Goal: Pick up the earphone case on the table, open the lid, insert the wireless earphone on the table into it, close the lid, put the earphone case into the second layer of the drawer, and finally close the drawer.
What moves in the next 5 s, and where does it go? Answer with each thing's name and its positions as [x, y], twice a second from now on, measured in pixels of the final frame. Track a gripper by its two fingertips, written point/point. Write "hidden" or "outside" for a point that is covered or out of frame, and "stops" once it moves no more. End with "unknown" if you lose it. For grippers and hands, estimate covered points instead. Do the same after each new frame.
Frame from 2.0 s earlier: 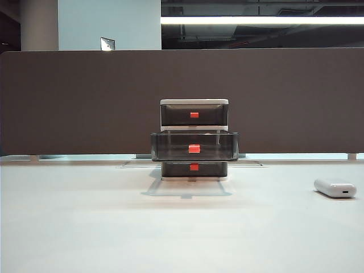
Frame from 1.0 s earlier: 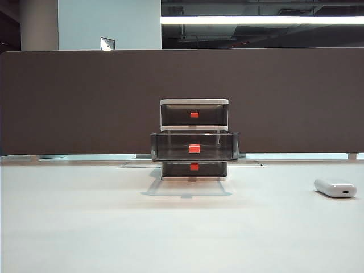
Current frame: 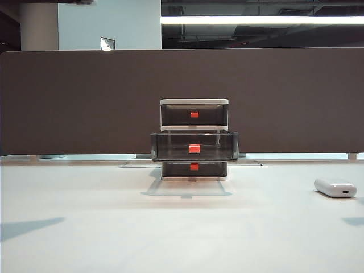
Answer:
white earphone case: [335, 188] [335, 188] [335, 188] [335, 188] [335, 188] [335, 188] [335, 188] [335, 188] [337, 188] [337, 188] [339, 165]
robot's left gripper: outside [86, 21]/[87, 19] [101, 21]/[102, 19] [103, 13]/[105, 11] stops
robot's right gripper: outside outside [350, 103]/[358, 104] [327, 131]/outside [313, 145]/[354, 149] [319, 175]/[361, 178] [317, 183]/[358, 184] [316, 188]/[358, 190] [326, 189]/[351, 190] [327, 189]/[351, 190] [327, 164]/[351, 165]

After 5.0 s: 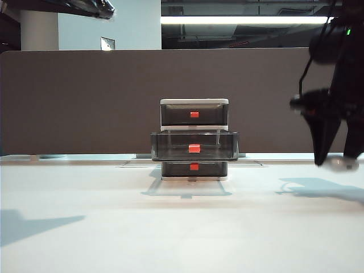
white earphone case: [340, 163] [312, 80] [259, 39] [193, 54] [168, 56] [160, 49] [156, 46] [158, 48] [156, 51] stops
robot's left gripper: [104, 11]/[106, 9] [104, 11]/[106, 9] [119, 48]/[121, 46] [129, 44]/[131, 43] [124, 53]/[142, 31] [130, 52]/[153, 23] [143, 66]/[167, 39] [144, 66]/[168, 41] [145, 67]/[166, 45] [152, 60]/[162, 50] [153, 60]/[160, 52]
robot's right gripper: [327, 160]/[350, 162] [310, 72]/[333, 76] [229, 23]/[250, 33] [181, 48]/[204, 60] [155, 44]/[179, 60] [147, 34]/[171, 52] [143, 30]/[167, 50] [145, 34]/[169, 54] [142, 36]/[167, 58] [139, 34]/[164, 57] [138, 34]/[163, 57]

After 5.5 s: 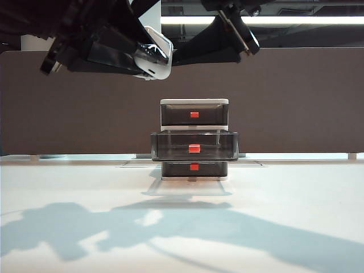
white earphone case: [153, 53] [153, 55] [156, 55] [149, 88] [148, 92] [149, 85] [149, 81] stops
robot's left gripper: [151, 65]/[159, 58] [155, 68]/[163, 62] [155, 67]/[163, 61] [144, 106]/[151, 104] [145, 102]/[151, 102] [147, 96]/[153, 97] stops
robot's right gripper: [128, 23]/[169, 62] [144, 8]/[185, 50] [210, 49]/[210, 49] [188, 64]/[188, 65] [171, 77]/[171, 77] [168, 73]/[168, 74] [164, 73]/[164, 73] [163, 71]/[163, 72] [162, 67]/[162, 68] [172, 57]/[173, 57] [178, 52]/[179, 52]

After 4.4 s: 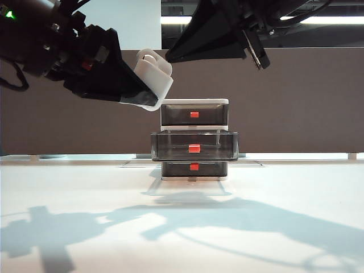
white earphone case: [150, 80] [151, 80] [152, 70] stops
robot's left gripper: [147, 93]/[153, 95] [148, 93]/[153, 95] [150, 83]/[157, 80] [151, 80]/[158, 75] [150, 82]/[158, 78] stops
robot's right gripper: [172, 57]/[173, 57] [175, 52]/[176, 52] [213, 61]/[213, 61] [304, 81]/[304, 82] outside outside outside outside outside outside outside

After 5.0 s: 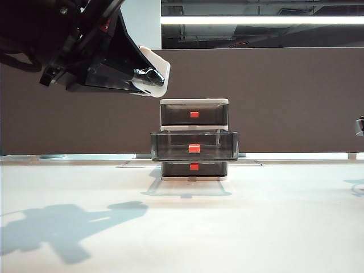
white wireless earbud: hidden hidden hidden hidden hidden [326, 74] [260, 35] [189, 23] [165, 30] [161, 47] [161, 50]
robot's right gripper: outside outside outside outside outside [324, 62]/[327, 63] [259, 33]/[261, 34] [180, 21]/[182, 23] [161, 29]/[164, 32] [161, 43]/[164, 45] [162, 44]/[165, 46]

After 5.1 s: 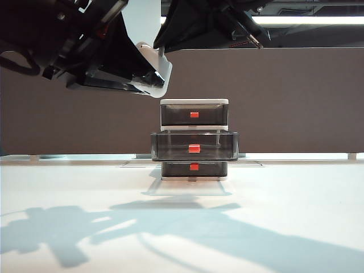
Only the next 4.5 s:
white earphone case: [152, 70] [153, 70] [151, 72] [152, 71] [157, 67] [174, 55] [177, 43] [157, 49] [165, 66] [192, 103]
white wireless earbud: [162, 51] [162, 56] [162, 57] [162, 60] [168, 56] [185, 42] hidden hidden hidden hidden
robot's left gripper: [150, 83]/[158, 79] [151, 83]/[158, 79] [150, 84]/[157, 81] [150, 84]/[157, 80] [150, 83]/[157, 80] [172, 66]/[179, 62] [175, 57]/[182, 53] [153, 60]/[160, 55] [169, 81]/[176, 78] [192, 114]/[199, 112]
robot's right gripper: [162, 45]/[165, 47] [163, 50]/[166, 52] [158, 48]/[170, 56] [151, 24]/[175, 43] [201, 28]/[202, 29] [198, 48]/[198, 49] [183, 42]/[183, 43] [222, 59]/[222, 59] [236, 63]/[236, 63] [236, 68]/[237, 68]

